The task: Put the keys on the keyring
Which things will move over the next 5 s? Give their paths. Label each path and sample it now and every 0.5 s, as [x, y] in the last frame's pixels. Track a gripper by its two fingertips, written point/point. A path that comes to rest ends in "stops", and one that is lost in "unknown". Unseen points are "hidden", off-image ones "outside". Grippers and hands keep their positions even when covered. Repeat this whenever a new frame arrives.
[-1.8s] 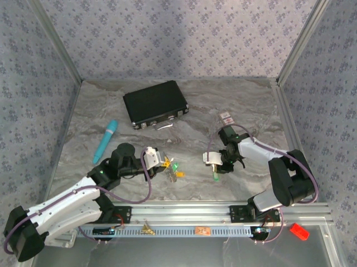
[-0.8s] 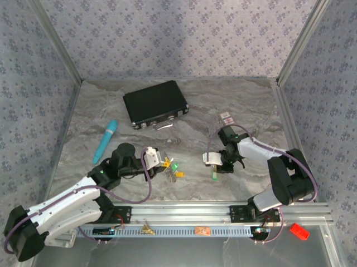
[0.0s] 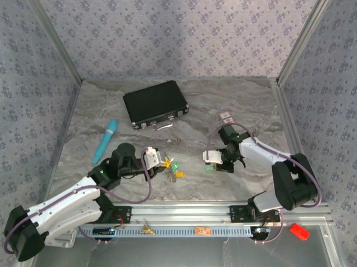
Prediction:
robot's right gripper: [217, 169]/[217, 168] [204, 163]/[204, 163] [205, 171]/[205, 171] [203, 171]/[205, 169] [203, 170]/[206, 168] [202, 168]/[206, 166] [204, 167]/[207, 165] [204, 168]/[206, 166] [204, 167]/[206, 166] [203, 166]/[204, 166] [191, 158]/[191, 158]

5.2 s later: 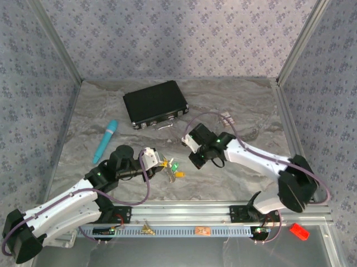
robot's right gripper: [193, 159]/[193, 159] [202, 168]/[202, 168] [202, 169]/[204, 167] [201, 168]/[203, 167] [201, 168]/[203, 167] [202, 168]/[203, 167] [201, 168]/[203, 167] [202, 168]/[202, 168] [192, 159]/[192, 159] [180, 166]/[180, 166] [176, 162]/[176, 162]

